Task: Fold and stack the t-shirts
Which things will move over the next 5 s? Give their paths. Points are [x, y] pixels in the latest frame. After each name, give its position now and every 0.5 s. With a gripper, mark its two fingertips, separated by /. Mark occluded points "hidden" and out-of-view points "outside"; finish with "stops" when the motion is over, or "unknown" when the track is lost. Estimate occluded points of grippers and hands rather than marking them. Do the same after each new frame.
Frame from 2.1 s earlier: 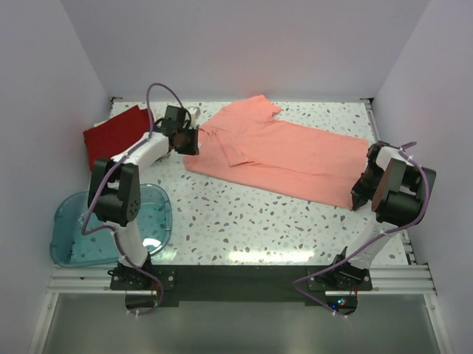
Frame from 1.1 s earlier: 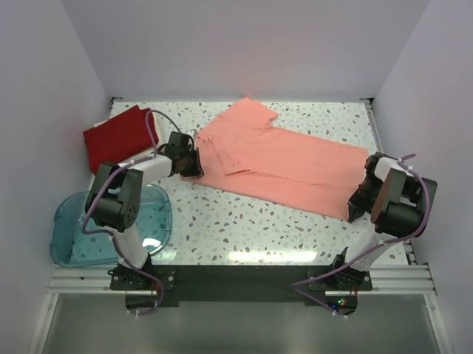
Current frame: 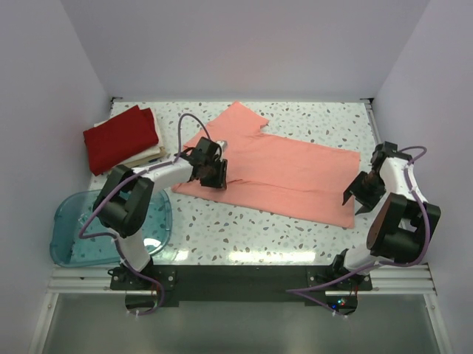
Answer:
salmon pink t-shirt: [266, 169] [266, 169] [266, 169] [266, 169] [266, 169] [266, 169] [266, 169] [266, 169] [266, 169] [261, 177] [260, 185]
robot's left gripper: [218, 186]/[226, 187] [218, 182]/[225, 183] [222, 180]/[222, 180] [230, 171]/[230, 171] [235, 167]/[236, 167] [238, 162]/[243, 164] [256, 161]/[262, 163] [202, 151]/[209, 150] [198, 169]/[205, 167] [193, 180]/[200, 178] [188, 196]/[195, 193]
robot's right gripper: [344, 204]/[356, 213] [343, 204]/[353, 212] [341, 204]/[351, 212] [340, 204]/[350, 212] [336, 205]/[347, 213] [335, 205]/[345, 213] [335, 205]/[345, 212] [333, 189]/[345, 197] [327, 194]/[339, 202] [327, 205]/[338, 212] [326, 218]/[338, 226]

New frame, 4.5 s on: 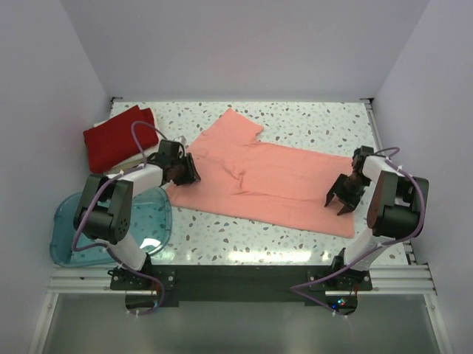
salmon pink t-shirt: [261, 178] [260, 185] [260, 190] stops
robot's left gripper: [193, 181]/[200, 179] [188, 196]/[195, 194] [189, 176]/[198, 174] [193, 159]/[201, 157] [195, 154]/[204, 152] [200, 144]/[208, 142] [209, 125]/[218, 125] [214, 118]/[226, 120] [222, 118]/[230, 119] [226, 118]/[227, 119] [227, 118]/[227, 118]
robot's right gripper: [327, 206]/[338, 214] [326, 218]/[338, 226] [342, 182]/[354, 189] [352, 163]/[360, 168] [351, 168]/[357, 172] [354, 169]/[354, 169] stops

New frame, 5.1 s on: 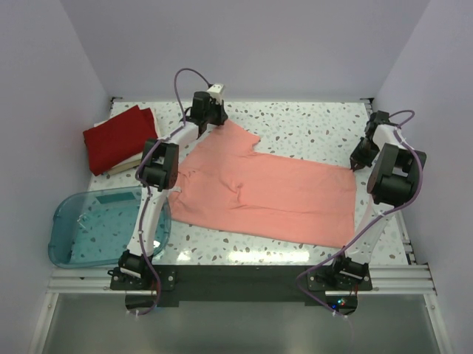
salmon pink t-shirt: [260, 190] [261, 179] [262, 174] [262, 175] [262, 184] [262, 190] stops
robot's left gripper: [227, 116]/[227, 116] [228, 104]/[228, 104] [225, 103]/[225, 103] [220, 111]/[220, 111] [211, 132]/[211, 132] [205, 144]/[205, 144] [198, 144]/[198, 144] [198, 162]/[198, 162] [195, 182]/[199, 184] [190, 180]/[198, 180] [198, 159]/[206, 156]
robot's right gripper: [353, 170]/[354, 170] [355, 163]/[355, 163] [355, 156]/[355, 156] [357, 163]/[357, 163] [358, 175]/[358, 175] [361, 182]/[361, 182] [359, 191]/[360, 191] [353, 186]/[368, 194] [314, 173]/[330, 178] [248, 153]/[262, 155] [231, 159]/[240, 160]

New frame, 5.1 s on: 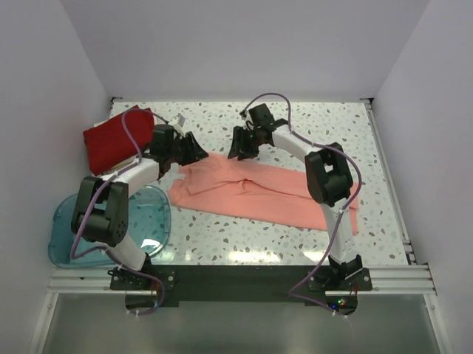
robot's left gripper: [200, 157]/[208, 155] [201, 158]/[209, 155] [201, 161]/[209, 158] [198, 166]/[206, 163] [192, 184]/[201, 182] [190, 187]/[199, 184] [190, 189]/[199, 186] [200, 181]/[209, 178] [210, 174]/[219, 171] [218, 146]/[226, 144] [223, 136]/[231, 134]
robot's right gripper: [229, 158]/[237, 159] [224, 165]/[232, 166] [223, 167]/[228, 168] [225, 171]/[225, 171] [225, 179]/[225, 179] [229, 190]/[230, 190] [233, 194]/[238, 193] [246, 183]/[253, 182] [285, 177]/[293, 178] [285, 183]/[293, 185] [274, 190]/[282, 192]

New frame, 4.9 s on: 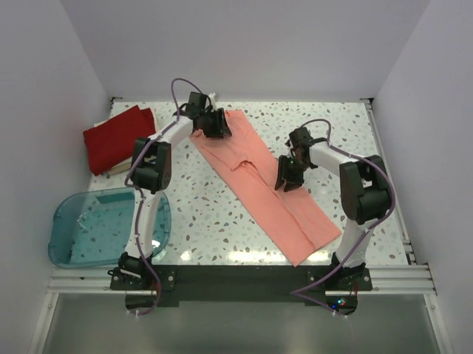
salmon pink t-shirt: [265, 186] [261, 187] [262, 187] [257, 186] [249, 181] [246, 178] stops
robot's left gripper: [223, 136]/[231, 135] [221, 136]/[229, 135] [219, 151]/[228, 149] [226, 143]/[234, 141] [230, 133]/[238, 131] [230, 130]/[239, 129] [217, 156]/[228, 157] [200, 226]/[212, 227] [207, 246]/[219, 247] [212, 252]/[221, 253] [216, 255]/[216, 255]
robot's right gripper: [276, 189]/[284, 191] [284, 190]/[293, 190] [289, 214]/[296, 214] [273, 223]/[280, 223] [252, 218]/[259, 218] [256, 215]/[267, 214] [269, 243]/[280, 242] [272, 252]/[280, 251] [273, 252]/[278, 252] [274, 252]/[277, 252] [277, 254]/[278, 254]

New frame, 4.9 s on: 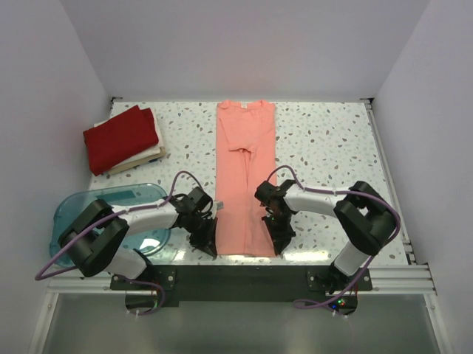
salmon pink t-shirt: [246, 178] [247, 179] [247, 179] [246, 179] [246, 179] [246, 179] [247, 174] [247, 165] [247, 157] [247, 151] [247, 150]
robot's left gripper: [216, 255]/[216, 255] [216, 255]/[216, 255] [216, 255]/[216, 255] [215, 254]/[215, 254] [214, 254]/[214, 254] [213, 253]/[213, 253] [219, 235]/[219, 235] [220, 209]/[220, 209] [219, 177]/[219, 177] [219, 156]/[219, 156] [213, 147]/[223, 146]
robot's right gripper: [277, 254]/[278, 253] [284, 257]/[289, 256] [274, 252]/[284, 251] [273, 255]/[280, 254] [276, 256]/[276, 256] [278, 256]/[278, 256] [277, 244]/[277, 244] [276, 215]/[276, 215] [269, 182]/[269, 182] [270, 163]/[270, 163] [266, 151]/[281, 154]

